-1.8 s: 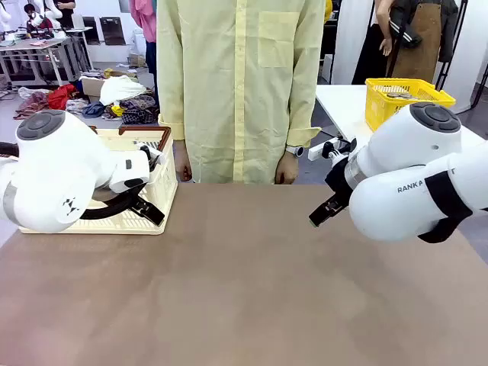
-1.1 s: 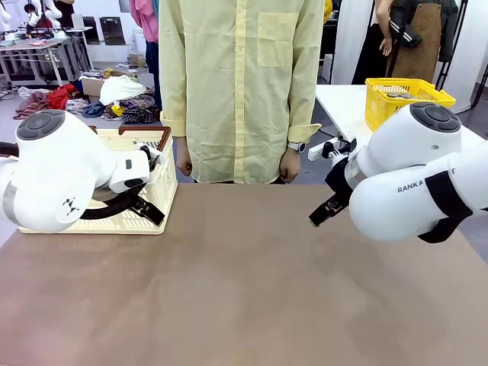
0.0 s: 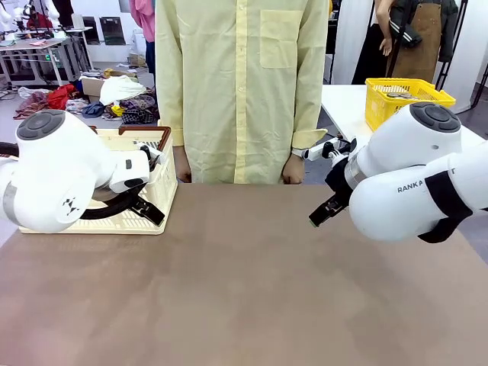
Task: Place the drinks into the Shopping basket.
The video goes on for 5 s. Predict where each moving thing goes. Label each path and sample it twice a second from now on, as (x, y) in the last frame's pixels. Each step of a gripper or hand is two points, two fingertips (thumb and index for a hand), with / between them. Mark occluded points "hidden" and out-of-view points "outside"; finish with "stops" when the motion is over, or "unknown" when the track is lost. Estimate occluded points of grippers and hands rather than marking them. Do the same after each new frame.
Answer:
green drink can: hidden hidden hidden hidden hidden hidden hidden hidden (373, 127) (393, 190) (407, 204)
hand on the left: (189, 179)/(187, 182) (189, 179)/(187, 182) (189, 179)/(187, 182) (194, 180)/(190, 183) (214, 181)/(209, 186) (227, 181)/(221, 186) (220, 180)/(214, 183) (214, 180)/(208, 183) (207, 180)/(202, 184) (194, 175)/(190, 179) (201, 176)/(199, 179)
hand on the right: (286, 181)/(291, 184) (284, 181)/(289, 184) (284, 181)/(289, 184) (288, 178)/(292, 182) (335, 124)/(342, 126) (381, 78)/(389, 77) (384, 90)/(392, 92) (378, 99)/(391, 102) (369, 107)/(389, 111) (381, 171)/(413, 174) (338, 178)/(356, 182)
robot's left gripper: (159, 222)/(134, 207) (178, 234)/(158, 230) (41, 150)/(39, 175) outside outside stops
robot's right gripper: (340, 207)/(314, 223) (337, 235)/(311, 233) (457, 189)/(465, 148) outside stops

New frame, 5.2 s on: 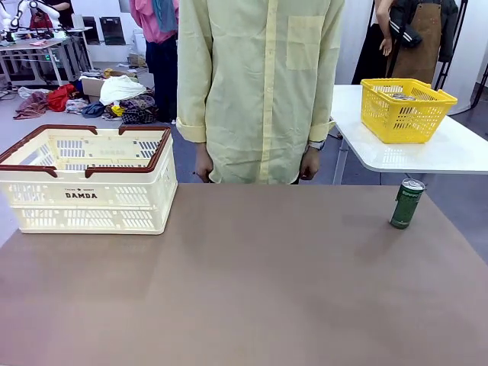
blue drink can: hidden hidden hidden hidden hidden hidden (344, 156) (337, 246) (356, 281) stops
hand on the left: (208, 178)/(205, 181) (210, 178)/(207, 182) (217, 180)/(212, 183) (223, 181)/(217, 185) (222, 181)/(216, 185) (216, 181)/(210, 184) (210, 180)/(205, 184) (195, 177)/(192, 181) (188, 163)/(187, 168) (202, 177)/(199, 181) (208, 178)/(205, 182)
hand on the right: (302, 175)/(307, 179) (303, 180)/(308, 183) (331, 151)/(338, 154) (371, 110)/(385, 111) (379, 103)/(395, 104) (364, 118)/(377, 121) (348, 133)/(360, 138) (326, 225)/(345, 230) (327, 260)/(361, 265) (298, 170)/(303, 175) (299, 176)/(305, 180)
robot's right gripper: outside outside (437, 178)/(402, 168) (466, 183)/(427, 179) (459, 180)/(420, 176) (438, 185)/(403, 182) outside/(463, 162) outside outside outside outside/(474, 144)

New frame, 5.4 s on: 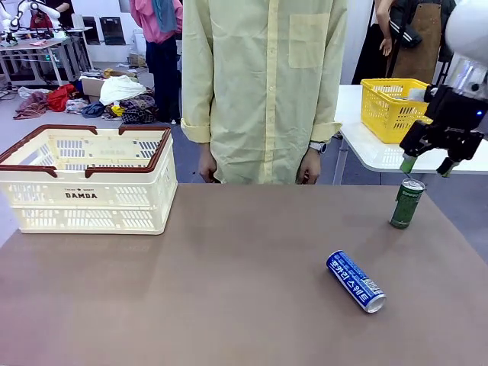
green drink can: (407, 204) (407, 204) (407, 204) (407, 204) (407, 204) (406, 204) (413, 190) (448, 172) (461, 167) (384, 187) (263, 219)
hand on the left: (213, 179)/(209, 183) (207, 179)/(204, 183) (202, 179)/(198, 182) (200, 178)/(196, 182) stops
hand on the right: (300, 181)/(306, 184) (294, 180)/(300, 183) (289, 179)/(294, 182) stops
robot's right gripper: (440, 175)/(405, 170) (442, 178)/(407, 174) (430, 183)/(398, 178) (424, 196)/(391, 191) (423, 201)/(393, 197) (416, 201)/(396, 200) (418, 195)/(398, 194) (470, 157)/(446, 156) (478, 162)/(453, 160) (382, 159)/(362, 163) (253, 202)/(238, 214)

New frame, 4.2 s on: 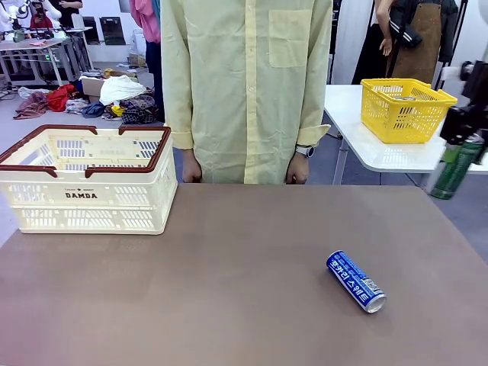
green drink can: (457, 167) (336, 200) (215, 233) (219, 253) (222, 265) stops
robot's right gripper: (466, 161)/(442, 159) (321, 176)/(304, 184) (226, 218)/(213, 233) (222, 245)/(212, 262) (229, 252)/(220, 270) (234, 241)/(220, 268) (268, 168)/(244, 173) (422, 134)/(407, 103) outside outside outside

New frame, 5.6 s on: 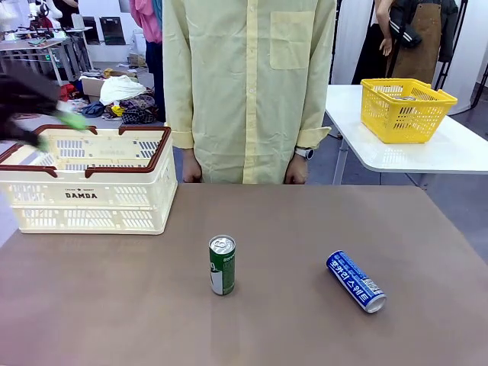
green drink can: (222, 265) (222, 265) (222, 265) (222, 265) (222, 265) (222, 265) (222, 265) (222, 265) (222, 265) (207, 232) (190, 210)
robot's left gripper: (81, 128)/(49, 146) (224, 221)/(190, 207) (234, 236)/(199, 217) (239, 243)/(202, 224) (242, 249)/(199, 244) (247, 253)/(206, 255) (243, 257)/(203, 259) (236, 265)/(210, 265) (236, 265)/(211, 264) (230, 241)/(203, 238) (170, 196)/(138, 189)

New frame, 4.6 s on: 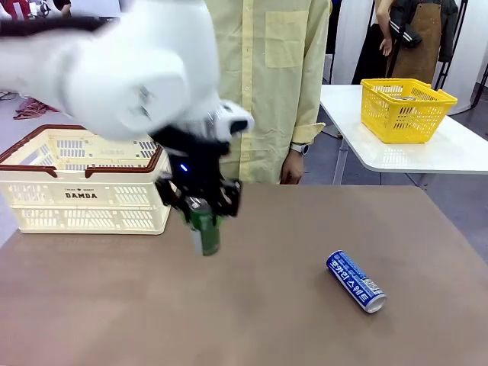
green drink can: (203, 223) (187, 207) (172, 190) (141, 160) (109, 131) (116, 141) (122, 154) (124, 175) (124, 175) (129, 191) (130, 195)
robot's left gripper: (221, 229)/(193, 224) (171, 197)/(140, 191) (185, 206)/(154, 199) (134, 122)/(107, 127) (126, 131)/(103, 137) (126, 131)/(104, 137) (132, 154)/(111, 159) (132, 176)/(112, 178) (133, 173)/(113, 175) (135, 171)/(107, 174) (129, 144)/(97, 153)

